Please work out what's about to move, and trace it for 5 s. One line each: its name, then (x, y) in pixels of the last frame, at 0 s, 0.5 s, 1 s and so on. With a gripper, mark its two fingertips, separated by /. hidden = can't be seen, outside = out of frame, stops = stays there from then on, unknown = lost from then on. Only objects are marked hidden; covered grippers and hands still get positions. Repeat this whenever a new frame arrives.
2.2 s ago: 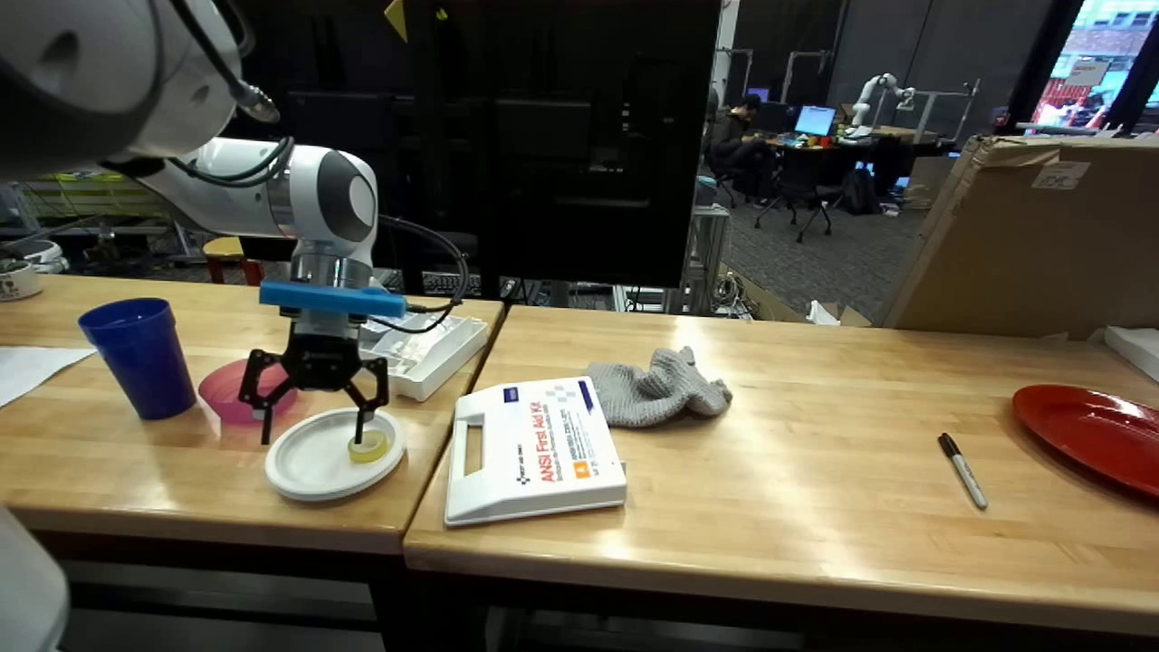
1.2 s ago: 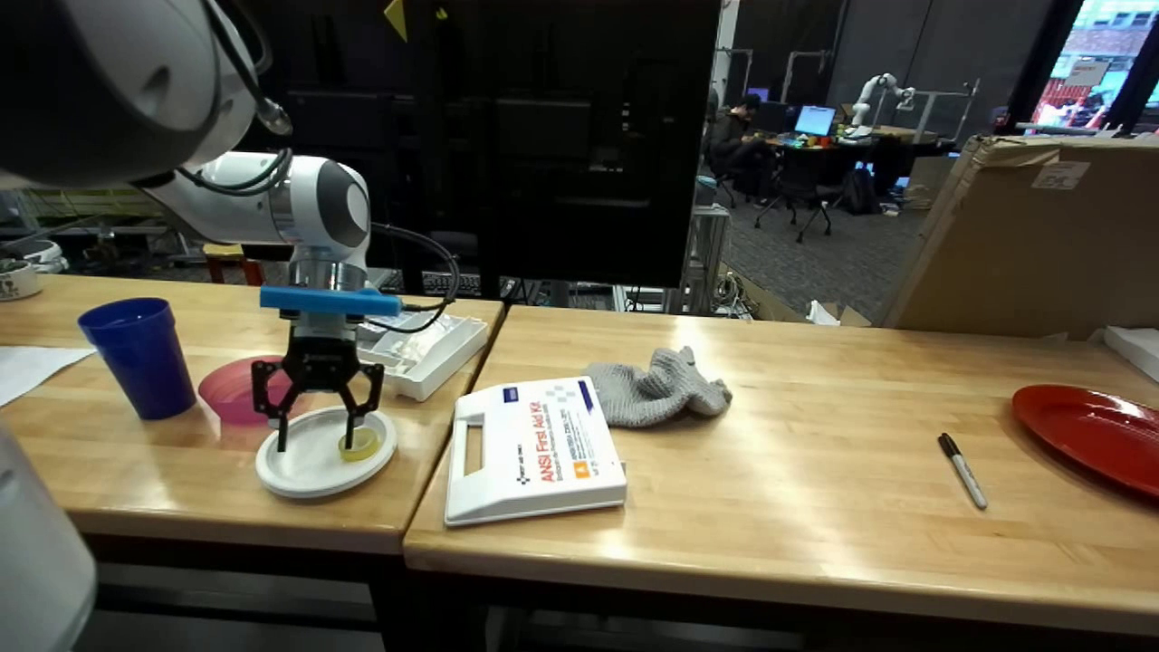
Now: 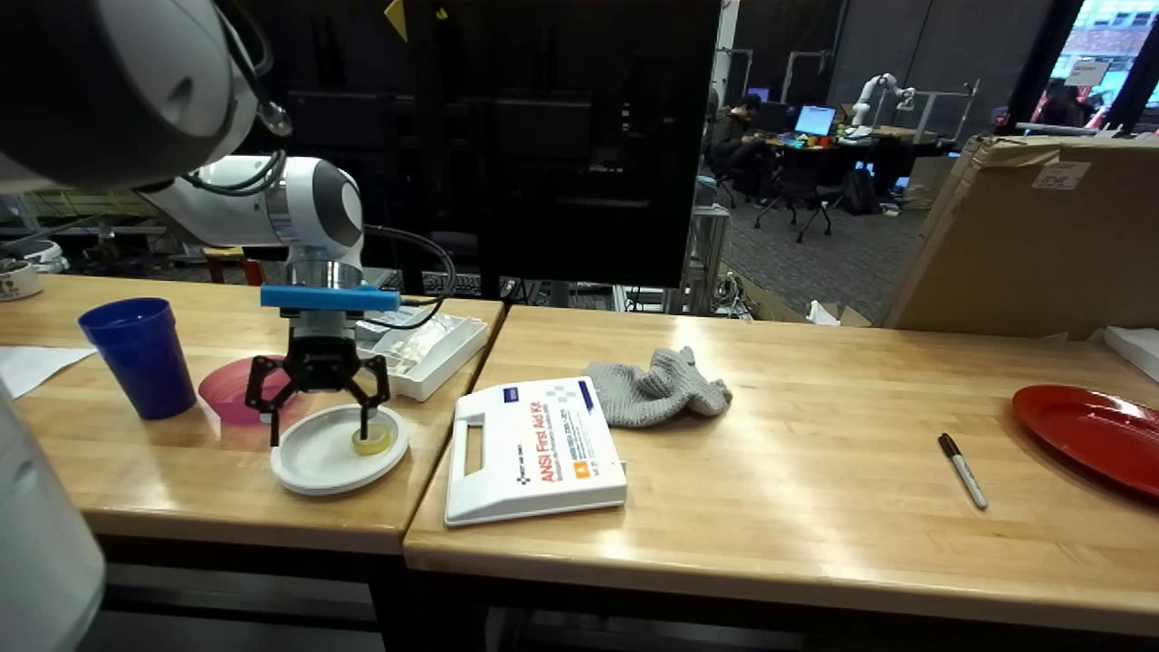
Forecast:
yellow tape roll: (371, 438) (371, 438) (371, 438) (374, 439) (382, 442) (378, 444) (373, 446) (363, 435) (350, 413) (374, 399) (402, 400)
gripper: (361, 441)/(280, 447) (361, 435)/(280, 442) (368, 437)/(290, 445) (377, 437)/(299, 444) (384, 442)/(307, 448) (376, 447)/(317, 452) (362, 453)/(348, 454) (362, 443)/(350, 443) (340, 416)/(328, 416) (362, 402)/(350, 400) (392, 404)/(381, 403)

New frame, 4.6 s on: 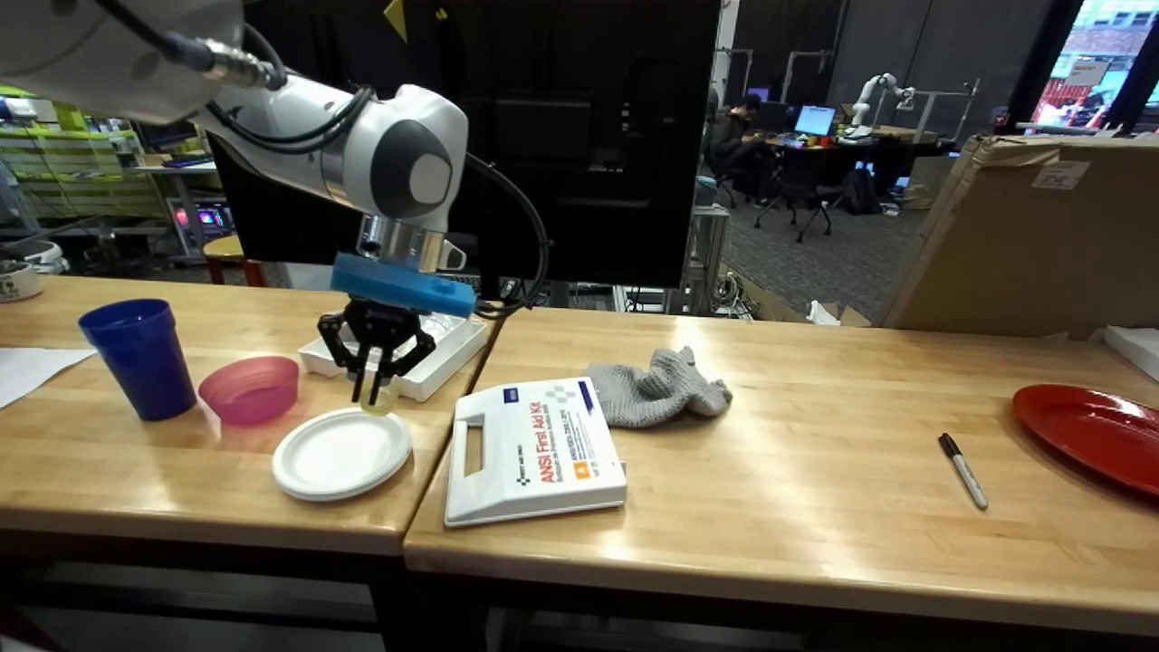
yellow tape roll: (379, 397) (407, 400) (435, 397) (446, 397) (458, 398) (459, 392) (451, 377) (451, 373) (455, 359) (458, 344) (463, 335)
gripper: (369, 401)/(357, 400) (399, 404)/(387, 403) (425, 400)/(414, 399) (433, 402)/(423, 401) (451, 404)/(442, 403) (452, 397)/(443, 396) (441, 379)/(434, 378) (445, 377)/(439, 377) (454, 360)/(448, 360) (452, 347)/(447, 347) (458, 336)/(452, 337)

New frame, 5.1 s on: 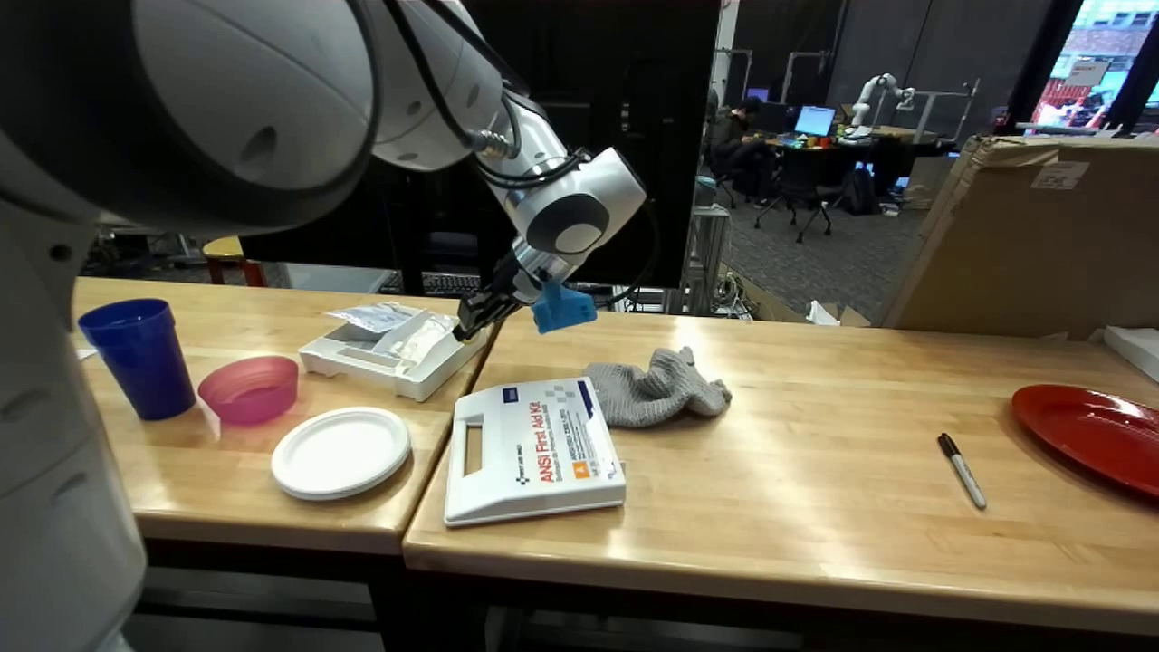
yellow tape roll: (464, 333) (486, 330) (496, 337) (508, 343) (516, 357) (519, 363) (521, 366) stops
gripper: (461, 335)/(455, 337) (485, 331)/(479, 333) (494, 338)/(489, 342) (508, 342)/(504, 347) (515, 357)/(511, 361) (521, 360)/(517, 364) (526, 359)/(522, 363) (532, 357)/(519, 369) (540, 352)/(516, 376) (542, 344)/(520, 369) (547, 317)/(524, 345)

